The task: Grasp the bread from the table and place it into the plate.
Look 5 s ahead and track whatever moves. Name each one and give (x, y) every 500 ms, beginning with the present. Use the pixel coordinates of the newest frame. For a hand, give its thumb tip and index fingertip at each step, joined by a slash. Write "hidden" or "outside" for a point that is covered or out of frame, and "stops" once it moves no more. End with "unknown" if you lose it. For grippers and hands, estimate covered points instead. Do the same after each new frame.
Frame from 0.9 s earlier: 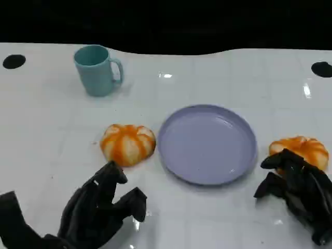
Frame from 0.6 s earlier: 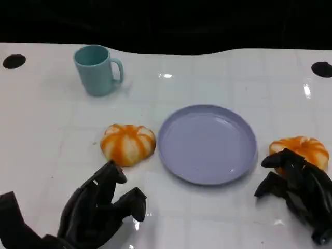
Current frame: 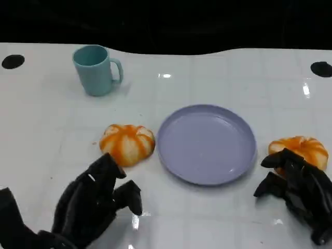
orange striped bread roll: (128, 145) (128, 145) (128, 145) (128, 145) (128, 145) (129, 145) (130, 145) (122, 127) (151, 105) (184, 103) (206, 118)
left robot hand: (140, 215)/(125, 176) (139, 159)/(144, 135) (143, 162)/(149, 110) (126, 173)/(141, 109) (127, 171)/(137, 120) (128, 170)/(133, 131) (131, 162)/(133, 131) (125, 145)/(122, 116) (151, 127)/(152, 97) (181, 126)/(186, 95) (201, 138)/(207, 108)

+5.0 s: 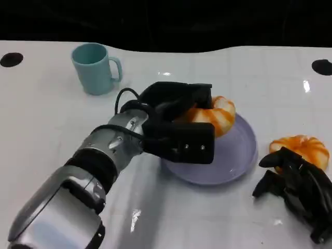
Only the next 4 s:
orange striped bread roll: (206, 118) (210, 118) (207, 110) (205, 112) (197, 116) (183, 121) stops
left robot hand: (201, 138)/(207, 108) (200, 137)/(211, 113) (198, 132)/(211, 105) (197, 131)/(204, 108) (201, 125)/(206, 101) (197, 126)/(200, 108) (187, 127)/(195, 104) (167, 154)/(165, 124) (144, 188)/(130, 150)

